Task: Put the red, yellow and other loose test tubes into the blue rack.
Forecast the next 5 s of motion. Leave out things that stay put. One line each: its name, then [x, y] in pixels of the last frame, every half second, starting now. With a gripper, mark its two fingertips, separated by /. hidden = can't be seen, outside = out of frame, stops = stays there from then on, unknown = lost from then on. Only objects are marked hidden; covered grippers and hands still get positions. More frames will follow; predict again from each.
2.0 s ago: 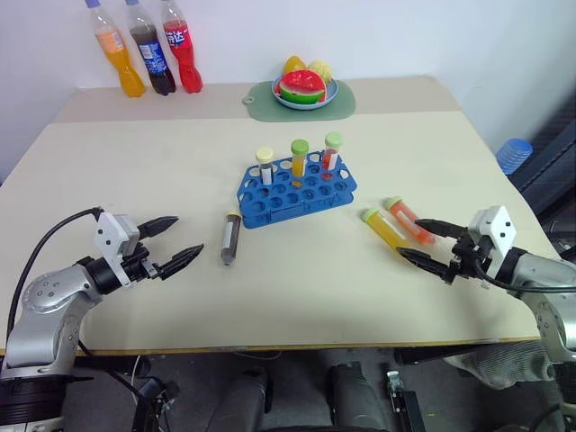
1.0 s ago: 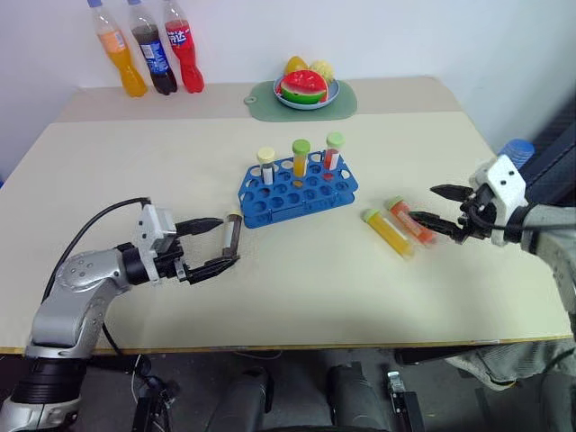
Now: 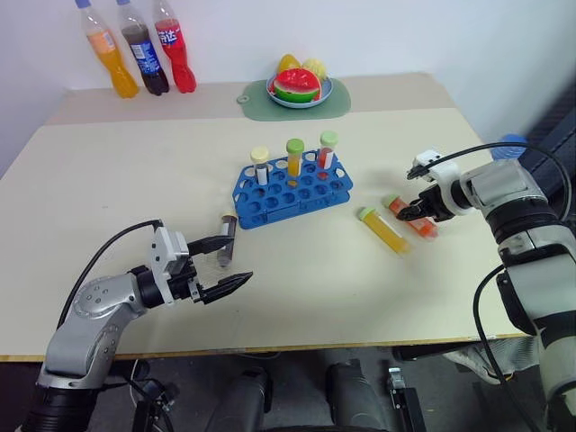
red test tube with green cap: [410, 217] [392, 182] [336, 149] [334, 156] [332, 164] [334, 174] [333, 175] [338, 175] [338, 175] [337, 174] [334, 174]
yellow test tube with green cap: [384, 231] [383, 230] [383, 230] [370, 235] [363, 237] [366, 237] [386, 228] [393, 224] [393, 224] [367, 210] [325, 186]
left gripper: [234, 239]/[253, 273] [229, 230]/[251, 263] [230, 217]/[249, 248] [228, 219]/[248, 251] [228, 217]/[251, 248] [231, 213]/[256, 244] [242, 213]/[263, 244] [252, 219]/[270, 249] [246, 227]/[266, 258] [240, 228]/[260, 259] [232, 227]/[253, 257]
right gripper: [409, 203]/[396, 217] [392, 170]/[380, 186] [344, 137]/[325, 142] [342, 145]/[323, 149] [341, 154]/[317, 158] [344, 163]/[314, 173] [365, 165]/[337, 188] [408, 186]/[382, 201] [391, 208]/[377, 222] [365, 198]/[352, 210] [327, 173]/[312, 185]

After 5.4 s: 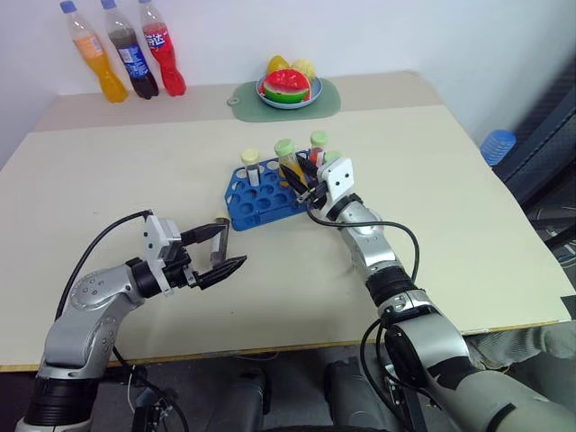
red test tube with green cap: [331, 174] [332, 173] [333, 172] [332, 172] [331, 173] [332, 173] [335, 174] [336, 172] [341, 173] stops
yellow test tube with green cap: [292, 167] [292, 168] [292, 170] [291, 170] [289, 172] [290, 172] [296, 172] [302, 180] [308, 185] stops
left gripper: [226, 226]/[248, 257] [221, 226]/[244, 256] [217, 225]/[241, 253] [217, 224]/[241, 251] [216, 229]/[241, 255] [212, 232]/[238, 258] [209, 227]/[235, 252] [203, 206]/[234, 227] [204, 207]/[219, 216] [214, 215]/[217, 220] [225, 217]/[230, 224]
right gripper: [296, 154]/[280, 164] [302, 157]/[280, 171] [310, 161]/[282, 181] [308, 161]/[280, 186] [298, 165]/[280, 181] [298, 169]/[284, 178] [303, 169]/[289, 179] [316, 167]/[294, 186] [343, 190]/[322, 221] [357, 205]/[342, 241] [360, 206]/[342, 241]

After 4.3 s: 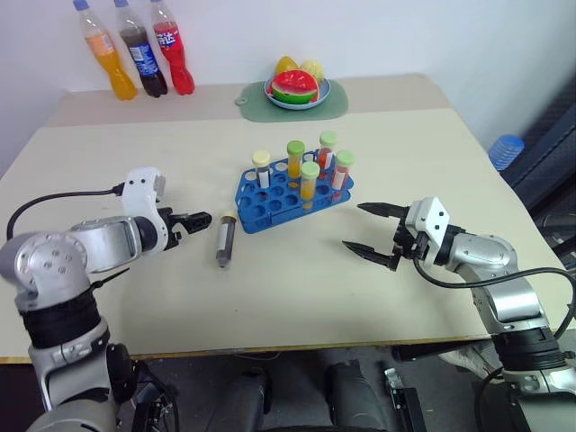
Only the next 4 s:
dark brown test tube with cream cap: [226, 239] [227, 239] [228, 238] [234, 218] [257, 190] [273, 184] [285, 184] [286, 192] [283, 196]
left gripper: [209, 214]/[212, 219] [221, 216]/[225, 223] [233, 218]/[238, 227] [234, 201]/[246, 211] [254, 176]/[269, 188] [268, 172]/[284, 182] [279, 174]/[295, 182] [270, 185]/[293, 199] [251, 190]/[282, 216]
right gripper: [356, 205]/[342, 241] [359, 206]/[342, 241] [361, 206]/[342, 240] [362, 204]/[343, 237] [372, 207]/[352, 238] [392, 211]/[370, 243] [404, 219]/[381, 250] [404, 225]/[381, 255] [406, 224]/[382, 253]

